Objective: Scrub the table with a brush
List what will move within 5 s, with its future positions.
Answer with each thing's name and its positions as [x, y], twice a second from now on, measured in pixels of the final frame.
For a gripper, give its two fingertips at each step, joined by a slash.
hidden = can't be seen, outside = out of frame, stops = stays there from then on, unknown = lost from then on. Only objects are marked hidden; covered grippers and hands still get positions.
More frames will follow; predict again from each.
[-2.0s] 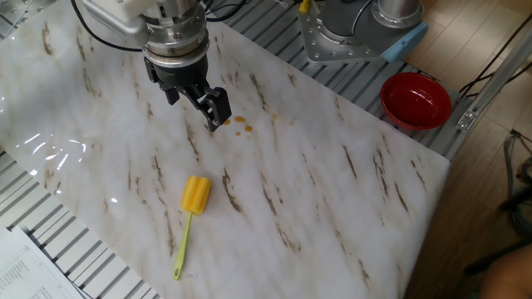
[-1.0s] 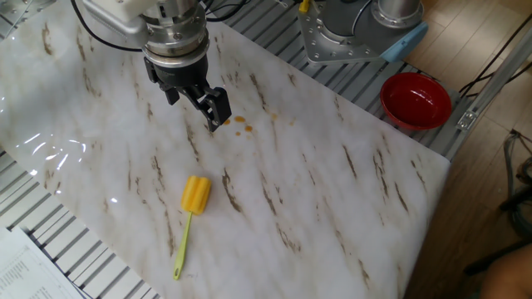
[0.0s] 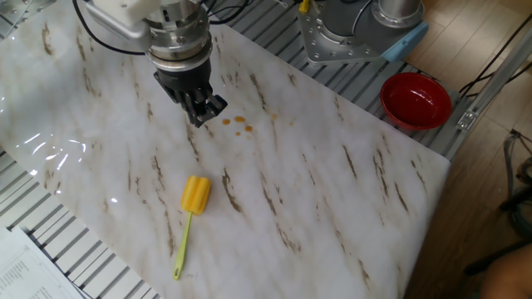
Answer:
gripper: [199, 121]/[198, 120] [202, 124]/[201, 123] [205, 134]/[204, 134] [213, 150]/[212, 149] [215, 156]/[210, 152] [220, 160]/[205, 151] [216, 187]/[197, 178] [213, 209]/[193, 201] [209, 206]/[186, 197] [203, 214]/[179, 205] [202, 230]/[177, 222]

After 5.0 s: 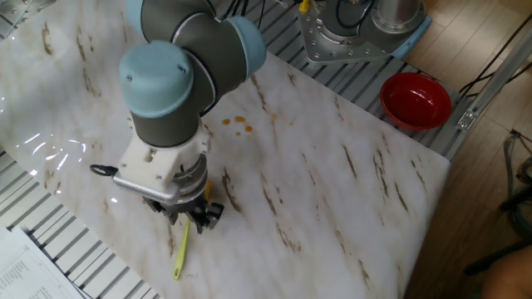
yellow sponge brush with green handle: [190, 223] [190, 223] [190, 223] [190, 223] [190, 223] [190, 223] [190, 223] [190, 223] [191, 222] [194, 220] [197, 210]
gripper: [202, 230]/[177, 222] [202, 234]/[176, 225] [202, 239]/[177, 231] [199, 241]/[174, 234] [202, 241]/[177, 235] [201, 237]/[178, 232] [203, 240]/[181, 235] [200, 243]/[181, 238] [192, 242]/[186, 240] [187, 237]/[187, 237] [187, 229]/[187, 229]

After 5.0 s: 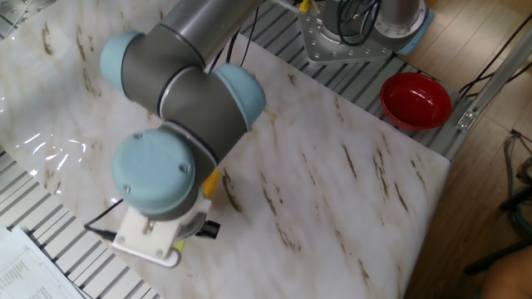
yellow sponge brush with green handle: [197, 210] [201, 207] [205, 205] [209, 202] [207, 203] [201, 227] [200, 234] [202, 232] [204, 231] [204, 233] [204, 239]
gripper: [187, 229]/[187, 229] [194, 225]/[193, 225] [201, 226]/[201, 226] [201, 219]/[201, 219] [197, 217]/[196, 217] [194, 232]/[194, 231] [189, 248]/[189, 247] [189, 241]/[189, 241] [193, 246]/[192, 246] [194, 250]/[193, 250] [194, 254]/[194, 254]

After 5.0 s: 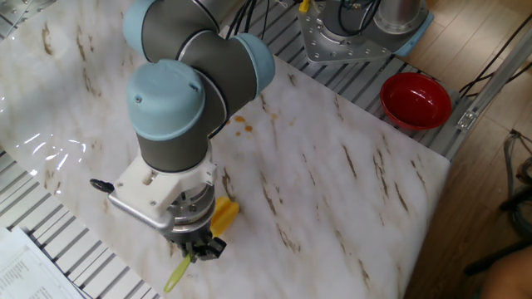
yellow sponge brush with green handle: [204, 239] [199, 248] [208, 220] [214, 196] [218, 175] [217, 168] [231, 147] [237, 130] [244, 136] [245, 141] [244, 144]
gripper: [194, 256]/[194, 255] [188, 263]/[188, 263] [196, 241]/[195, 240] [209, 199]/[209, 199] [211, 183]/[210, 182] [207, 183]/[206, 183] [220, 161]/[219, 161] [227, 144]/[226, 144] [233, 150]/[233, 149] [235, 155]/[235, 155] [235, 158]/[234, 158]

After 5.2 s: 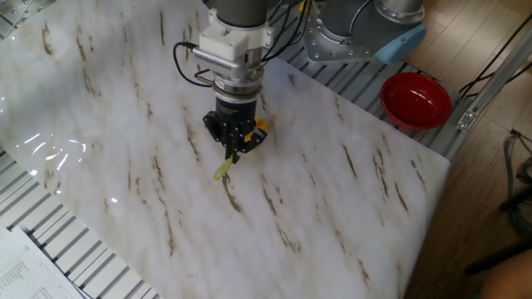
yellow sponge brush with green handle: [243, 145] [237, 142] [230, 138] [222, 133] [216, 130] [212, 127] [209, 125] [204, 125] [200, 129] [206, 135] [219, 141]
gripper: [234, 160]/[234, 159] [228, 157]/[227, 157] [220, 152]/[219, 152] [213, 147]/[212, 147] [207, 143]/[206, 143] [203, 141]/[202, 141] [199, 140]/[199, 140] [195, 135]/[194, 135] [192, 145]/[191, 145] [198, 151]/[198, 151] [209, 156]/[208, 156]

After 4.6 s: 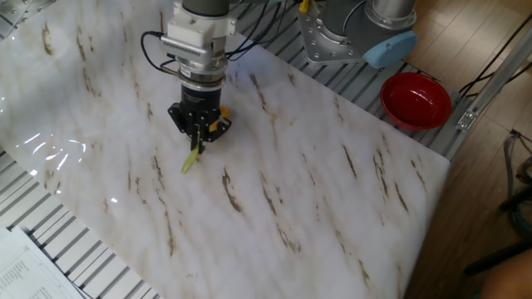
yellow sponge brush with green handle: [208, 136] [222, 143] [232, 148] [219, 132] [213, 113] [227, 109] [239, 116] [244, 120] [265, 123] [285, 127] [292, 130]
gripper: [199, 151]/[198, 151] [209, 156]/[209, 156] [222, 163]/[222, 163] [215, 154]/[214, 153] [200, 128]/[200, 128] [216, 122]/[215, 122] [234, 132]/[234, 132] [233, 134]/[233, 134] [249, 135]/[249, 135] [275, 140]/[274, 140] [282, 144]/[282, 144]

